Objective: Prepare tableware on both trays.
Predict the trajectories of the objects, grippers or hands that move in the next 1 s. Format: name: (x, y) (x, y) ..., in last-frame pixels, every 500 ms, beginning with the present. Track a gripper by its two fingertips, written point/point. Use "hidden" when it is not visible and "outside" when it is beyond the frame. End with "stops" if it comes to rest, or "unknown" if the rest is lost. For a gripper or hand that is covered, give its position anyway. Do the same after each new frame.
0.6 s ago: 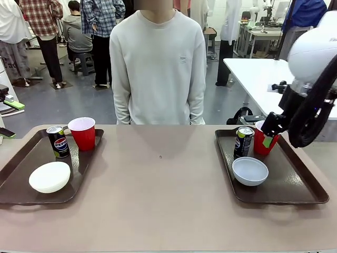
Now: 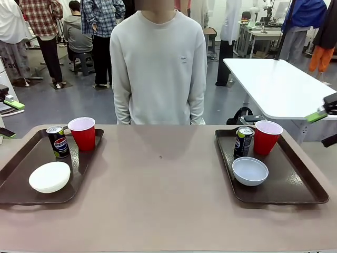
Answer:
robot's right gripper: (323, 144)/(308, 121) (336, 160)/(330, 131) (336, 162)/(328, 134)

